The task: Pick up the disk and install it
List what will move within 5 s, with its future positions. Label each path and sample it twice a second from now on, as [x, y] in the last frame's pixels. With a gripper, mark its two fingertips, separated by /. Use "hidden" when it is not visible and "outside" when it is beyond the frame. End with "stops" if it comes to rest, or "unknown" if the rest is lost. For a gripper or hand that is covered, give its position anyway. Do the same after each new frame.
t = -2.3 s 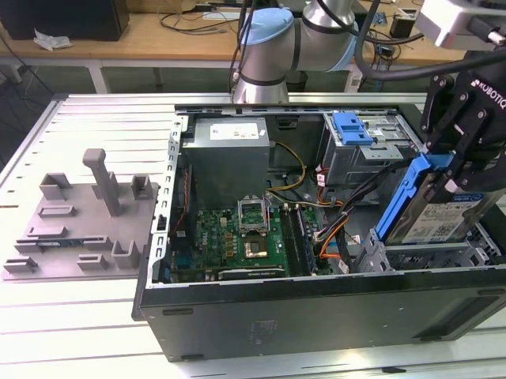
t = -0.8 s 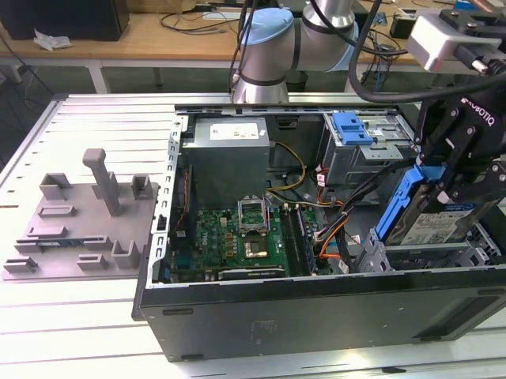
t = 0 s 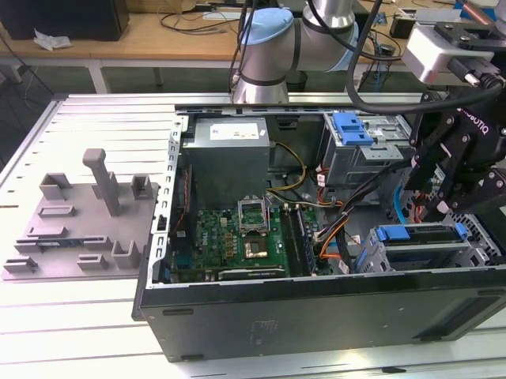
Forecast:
gripper: [412, 188]/[428, 216] [412, 188]/[428, 216] [412, 188]/[428, 216] [412, 188]/[428, 216] [409, 182]/[424, 209] [406, 169]/[421, 193] [409, 166]/[426, 189] [421, 164]/[438, 186] [433, 162]/[452, 182] [438, 164]/[459, 182] [441, 163]/[460, 181]

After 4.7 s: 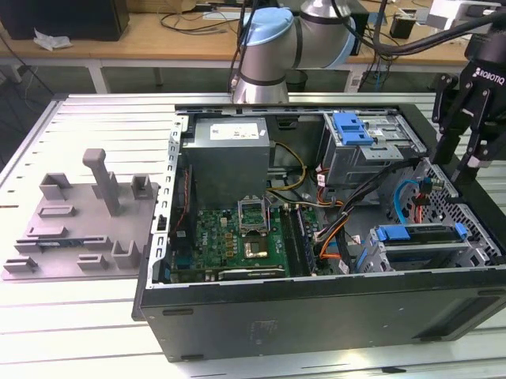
gripper: [439, 164]/[459, 181] [441, 163]/[460, 180] [443, 164]/[462, 181] [449, 167]/[468, 182] [452, 164]/[472, 176] [455, 164]/[475, 176] [455, 164]/[473, 175] [451, 165]/[467, 177] [446, 169]/[460, 180] [435, 164]/[447, 174] [430, 163]/[441, 173]

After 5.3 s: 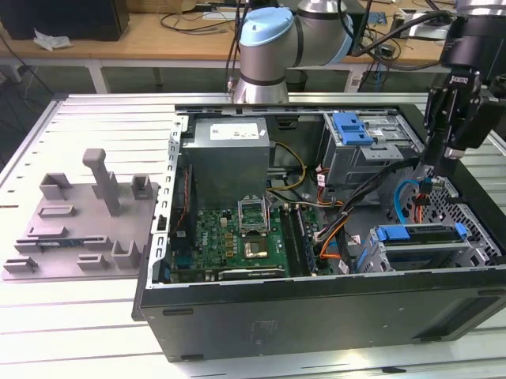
gripper: [429, 164]/[441, 174] [431, 168]/[445, 178] [429, 171]/[443, 181] [429, 171]/[443, 181] [430, 171]/[442, 181] [432, 175]/[438, 180] [432, 176]/[439, 180] [434, 179]/[441, 184] [433, 180]/[440, 185] [432, 180]/[438, 185] [430, 181]/[436, 186]

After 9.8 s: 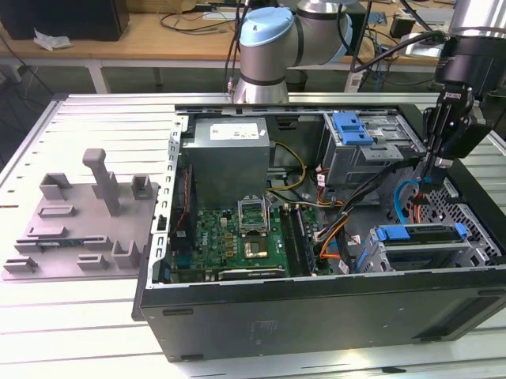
black power connector with colored wires: [424, 193] [423, 194] [423, 194] [424, 195] [425, 197] [426, 199] [426, 201] [427, 204] stops
gripper: [430, 181]/[432, 182] [430, 182]/[432, 183] [430, 183]/[432, 184] [433, 185]/[435, 187] [434, 188]/[436, 190] [433, 190]/[435, 192] [435, 195]/[437, 197] [436, 198]/[438, 201] [437, 201]/[439, 204] stops

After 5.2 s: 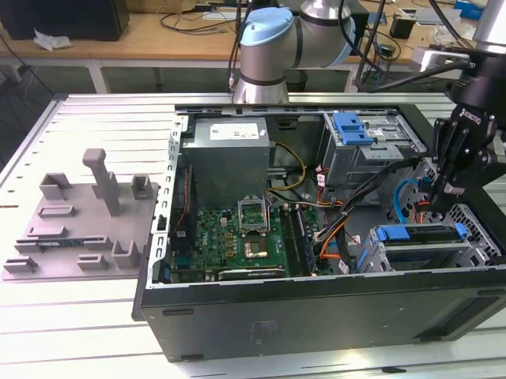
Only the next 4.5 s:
gripper: [437, 203]/[440, 206] [438, 203]/[440, 206] [437, 203]/[440, 206] [434, 202]/[437, 205] [434, 203]/[437, 206] [436, 206]/[439, 210] [437, 209]/[440, 212] [437, 210]/[440, 213] stops

